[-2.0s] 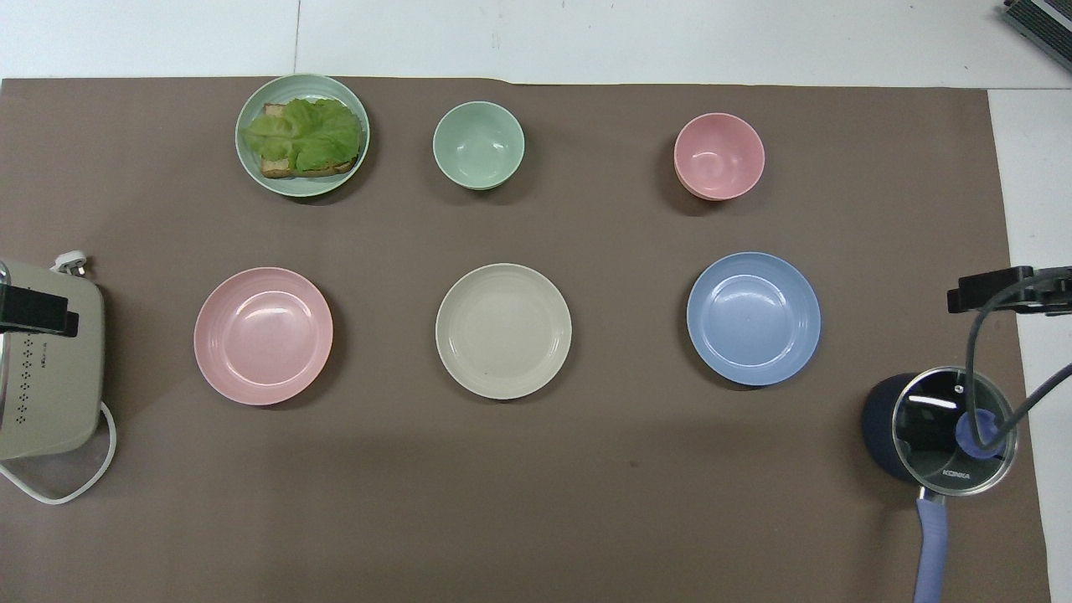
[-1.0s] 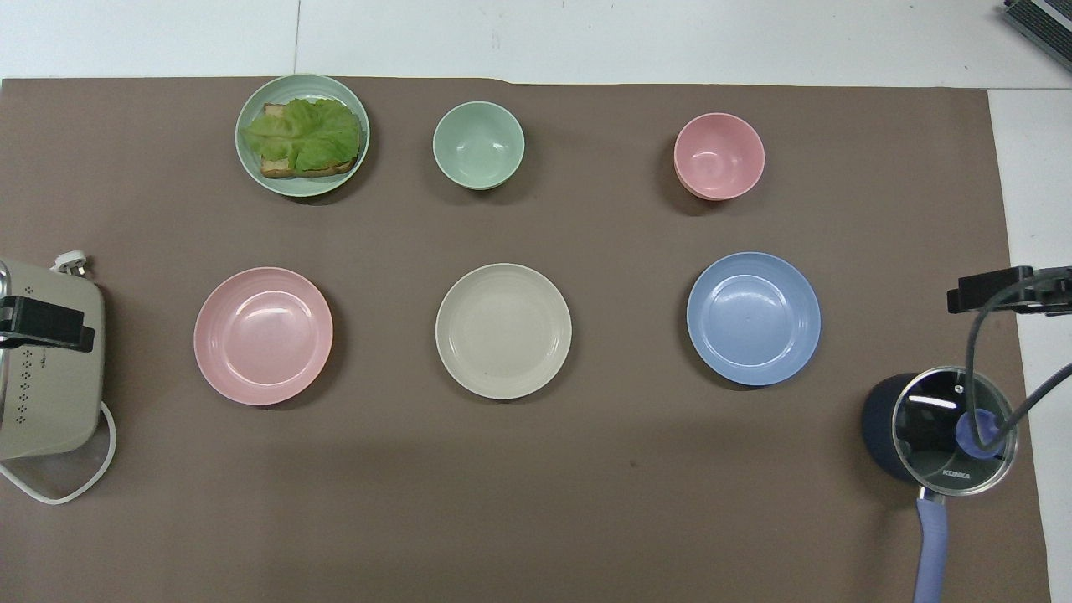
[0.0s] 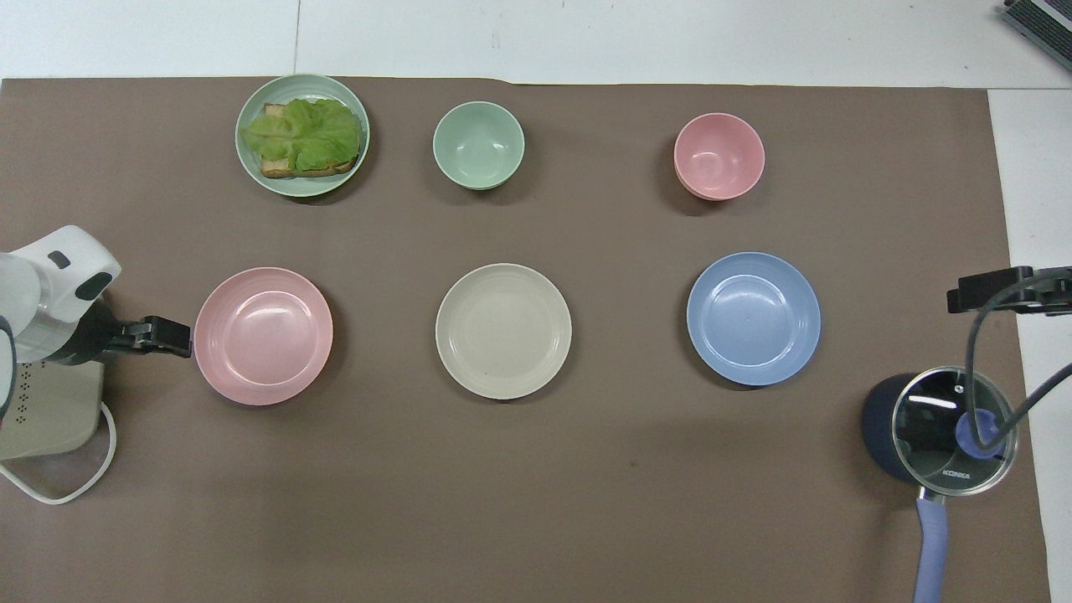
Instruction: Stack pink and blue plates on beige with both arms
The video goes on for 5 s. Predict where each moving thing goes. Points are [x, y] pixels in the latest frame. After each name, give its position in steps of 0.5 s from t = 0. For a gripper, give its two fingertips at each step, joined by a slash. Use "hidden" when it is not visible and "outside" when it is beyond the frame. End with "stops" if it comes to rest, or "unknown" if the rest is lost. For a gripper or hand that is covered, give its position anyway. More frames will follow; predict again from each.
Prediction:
pink plate: [263, 335] [263, 335] [263, 335] [263, 335] [264, 335] [275, 326] [322, 315] [423, 308] [489, 316] [501, 327] [501, 329]
robot's left gripper: [181, 347]/[108, 354] [211, 336]/[147, 343] [223, 342]/[164, 351] [215, 347]/[184, 351] [198, 345]/[192, 346] [208, 334]/[205, 334] [302, 330]/[299, 331] [386, 327]/[383, 328] [428, 337]/[426, 338] [445, 340]/[433, 345] [448, 316]/[397, 339]
robot's right gripper: [1047, 304]/[956, 302] [1047, 304]/[956, 302] [1047, 304]/[956, 302] [1047, 304]/[956, 302] [1047, 304]/[956, 302] [1047, 303]/[956, 301] [1020, 285]/[932, 284] [955, 279]/[877, 279] [917, 291]/[847, 294] [899, 296]/[834, 301] [882, 307]/[821, 311]

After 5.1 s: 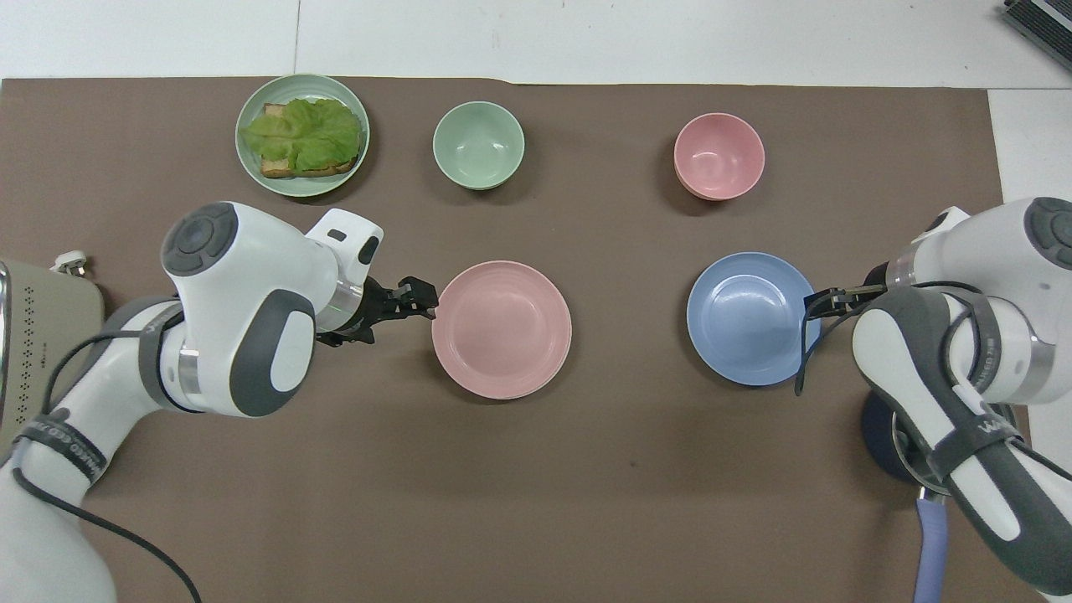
blue plate: [754, 318] [754, 318] [754, 318] [752, 317] [739, 304] [680, 289] [594, 289] [540, 299] [509, 315] [503, 321] [503, 326]
robot's left gripper: [433, 311]/[378, 334] [268, 273]/[203, 299] [155, 268]/[74, 284] [103, 259]/[9, 274] [85, 262]/outside stops
robot's right gripper: [874, 308]/[814, 312] [835, 314]/[782, 320] [831, 315]/[789, 321] [812, 314]/[805, 315] [825, 295]/[821, 295] [760, 284]/[756, 284] [635, 301]/[631, 300] [579, 315]/[575, 315] [569, 325]/[565, 325] [567, 332]/[564, 332] [575, 332]/[561, 330]

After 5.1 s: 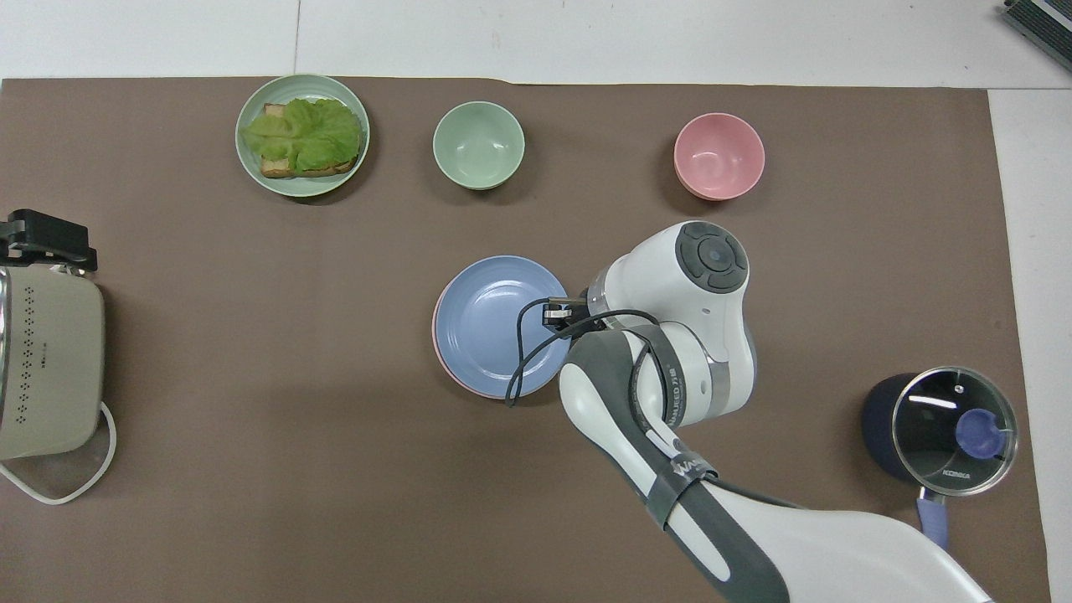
robot's right gripper: [576, 332]/[561, 330] [605, 320]/[548, 315] [692, 264]/[630, 263] [759, 254]/[692, 248] [825, 268]/[756, 259] [923, 285]/[852, 279] [988, 294]/[907, 290] [1055, 312]/[961, 307] [1048, 311]/[954, 308] stops

